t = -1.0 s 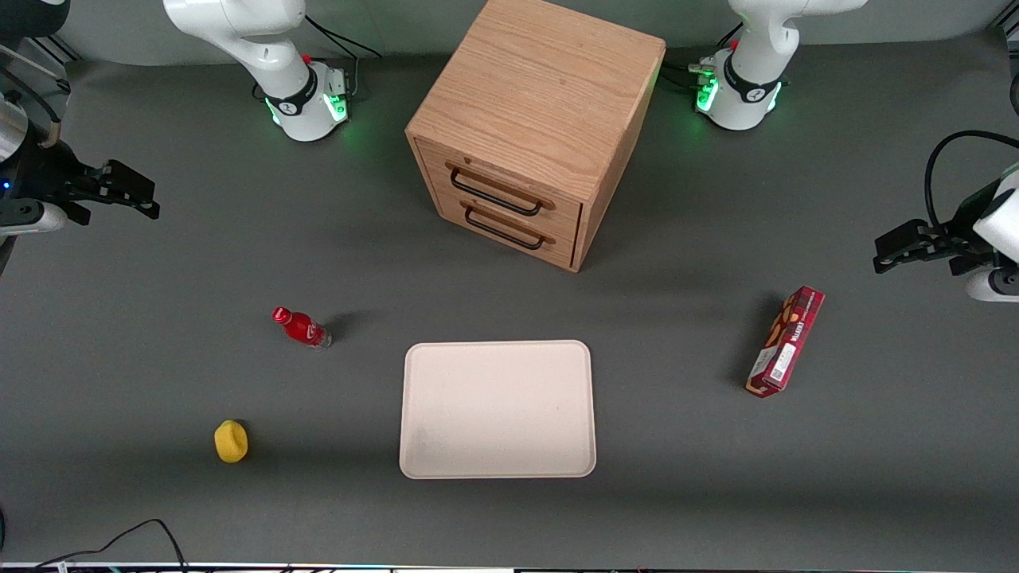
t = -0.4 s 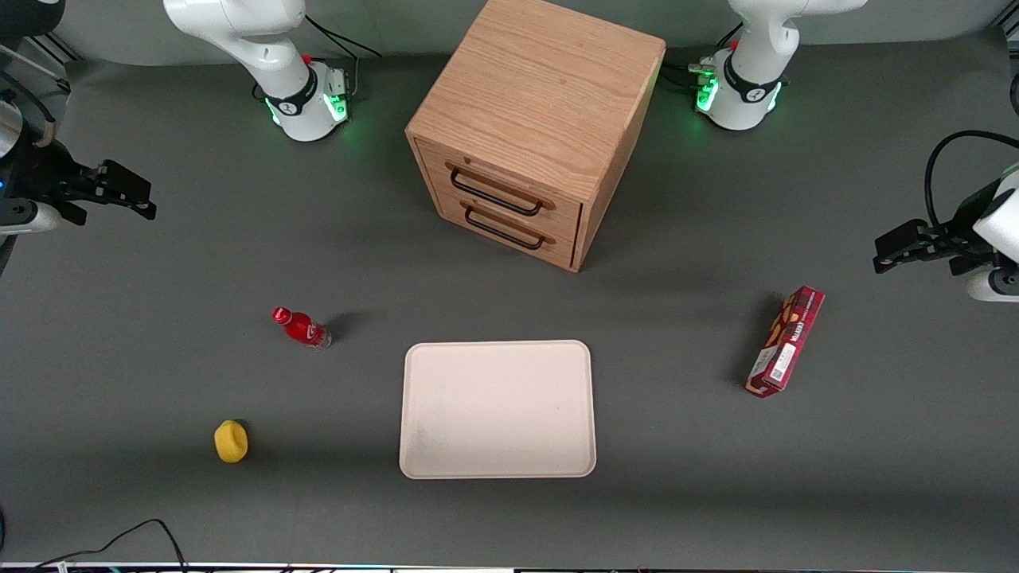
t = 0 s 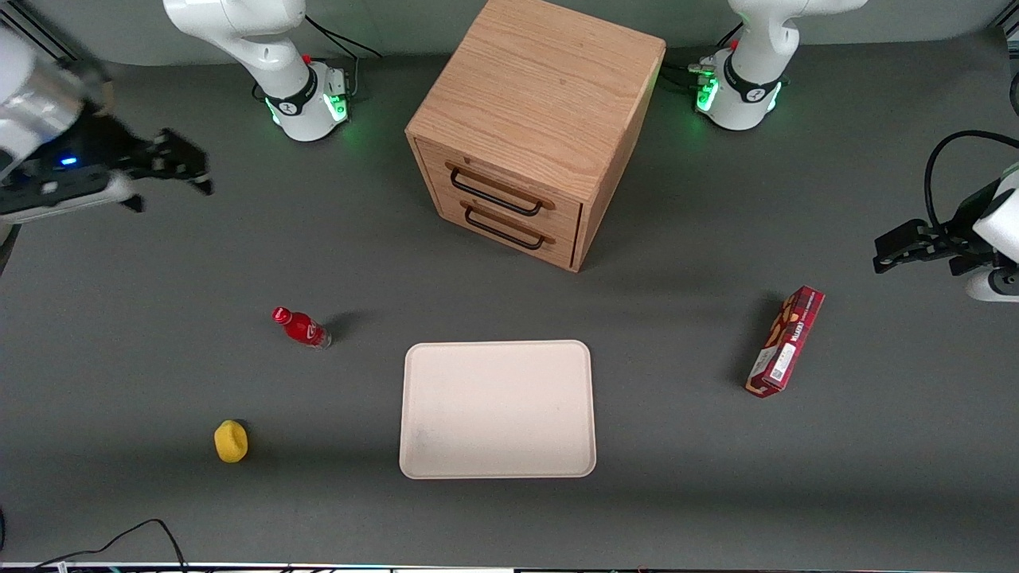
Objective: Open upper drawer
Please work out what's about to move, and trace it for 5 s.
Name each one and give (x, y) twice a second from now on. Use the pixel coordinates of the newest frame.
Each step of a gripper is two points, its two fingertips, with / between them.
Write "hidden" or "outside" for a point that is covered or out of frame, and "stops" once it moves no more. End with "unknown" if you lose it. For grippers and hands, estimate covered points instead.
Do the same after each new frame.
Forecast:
wooden upper drawer with black handle: (530, 129) (530, 129) (530, 129) (530, 129) (530, 130) (524, 142) (505, 180) (495, 197) (488, 212) (477, 233) (470, 248)
gripper: (147, 206)/(209, 190) (347, 195)/(393, 155) (449, 234)/(474, 186) (482, 237)/(501, 191) (484, 238)/(502, 193) (476, 256)/(493, 211) (448, 292)/(467, 248) (442, 312)/(461, 268) (434, 335)/(453, 290) (421, 358)/(437, 310) (402, 380)/(415, 328)

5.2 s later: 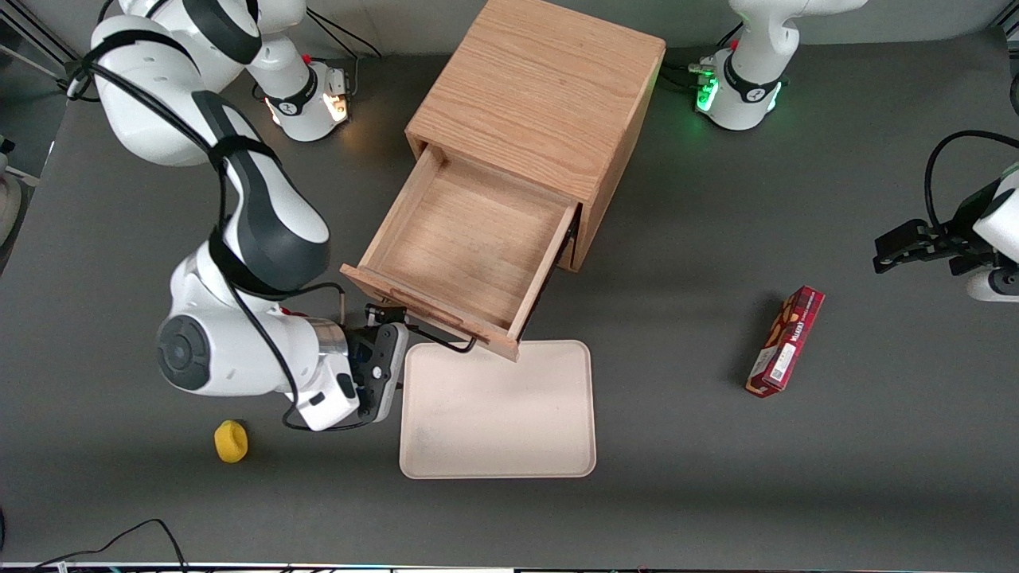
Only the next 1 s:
gripper: (399, 383)/(413, 329) (295, 313)/(338, 254) (158, 227)/(220, 204)

